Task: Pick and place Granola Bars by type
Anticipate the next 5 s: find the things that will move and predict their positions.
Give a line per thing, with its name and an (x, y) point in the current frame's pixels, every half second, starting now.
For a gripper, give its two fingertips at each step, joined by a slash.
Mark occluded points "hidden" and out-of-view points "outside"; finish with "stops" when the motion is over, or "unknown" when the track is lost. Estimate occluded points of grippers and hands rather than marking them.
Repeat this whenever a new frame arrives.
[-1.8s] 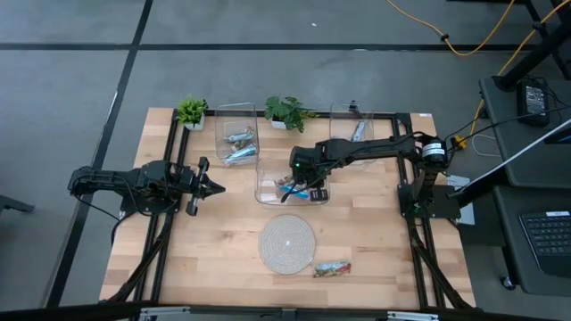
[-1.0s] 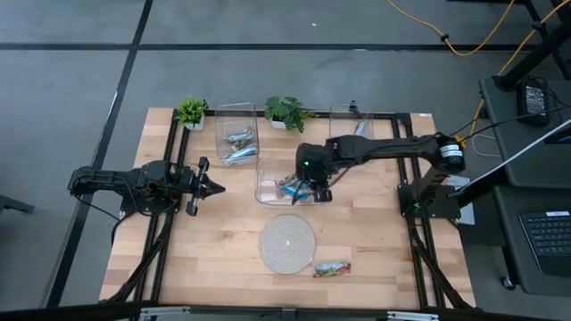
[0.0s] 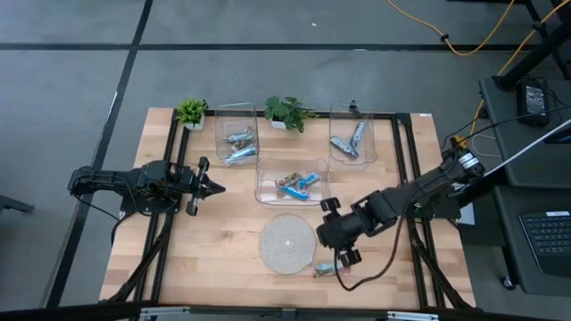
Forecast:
red and light blue granola bar: (332, 268) (332, 268) (332, 268) (332, 268) (332, 268) (332, 268) (332, 268) (332, 268) (327, 271) (307, 254) (290, 219)
robot's right gripper: (327, 244)/(323, 233) (341, 266)/(336, 255) (339, 269)/(334, 259) (339, 271)/(336, 260) (346, 271)/(342, 255) (346, 272)/(342, 257) (345, 273)/(341, 257) (344, 267)/(343, 262) (340, 266)/(340, 266) (322, 257)/(322, 257) (297, 207)/(297, 207)

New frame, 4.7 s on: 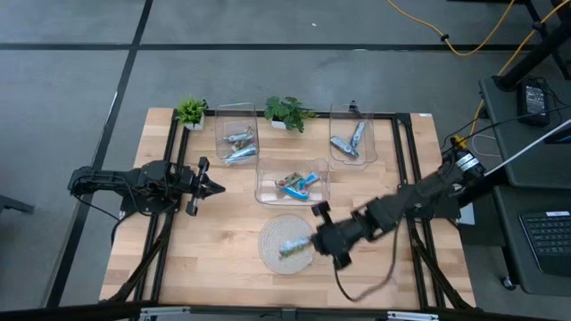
red and light blue granola bar: (298, 245) (285, 201) (281, 178) stops
robot's right gripper: (312, 241)/(312, 240) (292, 191)/(292, 191) (292, 174)/(292, 174) (292, 173)/(292, 173) (292, 172)/(291, 172) (291, 171)/(291, 171) (291, 171)/(291, 171) (292, 173)/(291, 171) (297, 176)/(295, 170) (309, 172)/(308, 167) (313, 171)/(310, 166)

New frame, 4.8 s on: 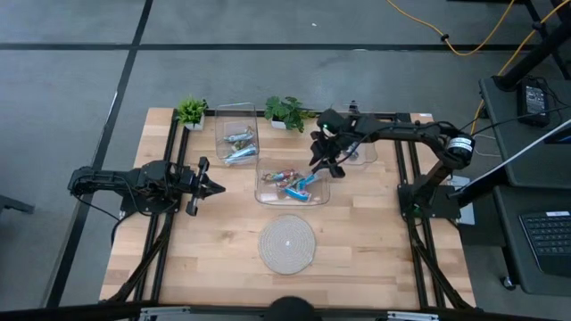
robot's right gripper: (312, 171)/(310, 166) (313, 174)/(310, 169) (307, 177)/(304, 172) (307, 157)/(307, 155) (346, 143)/(346, 143) (360, 156)/(360, 156) (381, 160)/(381, 160) (360, 168)/(360, 168) (357, 176)/(357, 175) stops

